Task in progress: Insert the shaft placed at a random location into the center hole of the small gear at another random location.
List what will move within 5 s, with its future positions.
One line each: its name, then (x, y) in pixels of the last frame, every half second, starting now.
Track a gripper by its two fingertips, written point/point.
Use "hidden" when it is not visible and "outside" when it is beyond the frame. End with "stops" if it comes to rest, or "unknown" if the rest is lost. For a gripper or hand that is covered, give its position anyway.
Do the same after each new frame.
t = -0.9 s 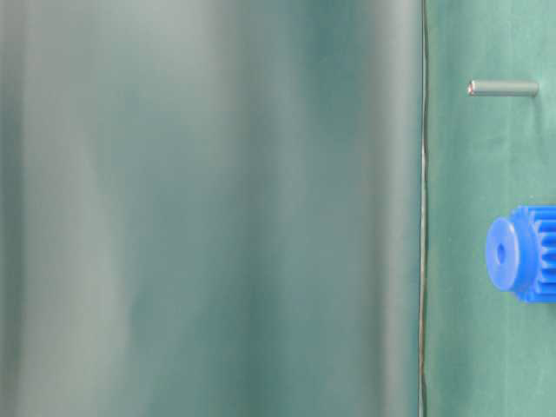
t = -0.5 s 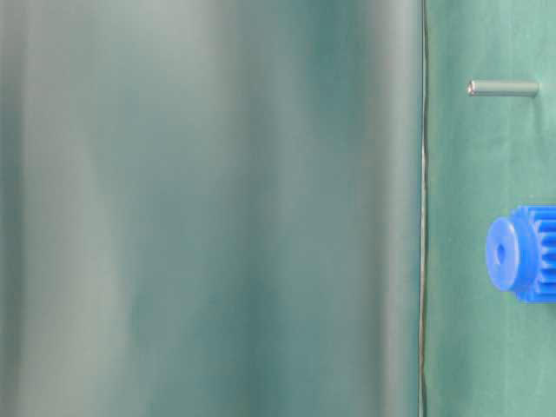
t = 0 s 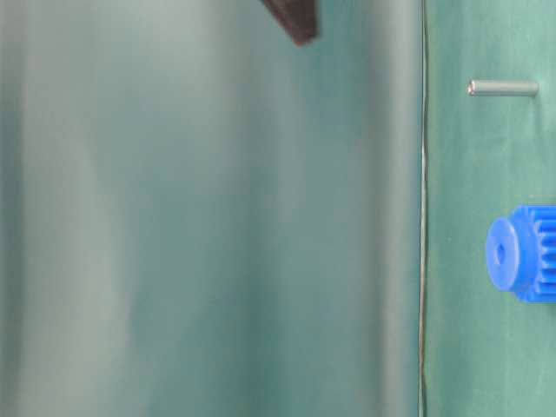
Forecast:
silver metal shaft: (504, 88) (504, 88) (487, 89) (471, 90) (448, 90) (414, 108) (415, 185) (417, 251) (444, 251) (465, 253) (443, 255)
black robot gripper: (301, 43)/(313, 36) (452, 97)/(432, 93) (445, 100)/(430, 96) (437, 102)/(429, 99) (422, 105)/(418, 102) (389, 124)/(386, 121) (388, 202)/(385, 198) (387, 268)/(385, 264) (415, 270)/(412, 266) (436, 274)/(434, 269) (415, 276)/(412, 272)

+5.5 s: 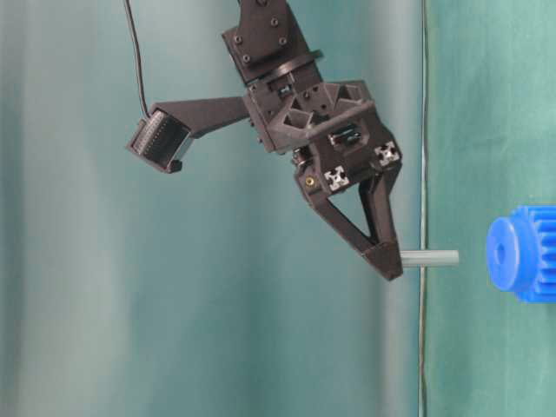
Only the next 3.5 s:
silver metal shaft: (422, 258) (454, 259) (466, 261) (458, 259) (447, 256) (459, 254) (487, 253) (515, 253)
black robot gripper: (394, 278)/(392, 274) (425, 280)/(422, 275) (440, 288)/(437, 283) (432, 286)/(429, 281) (419, 280)/(417, 276) (432, 277)/(429, 273) (462, 276)/(459, 272) (491, 275)/(488, 270)

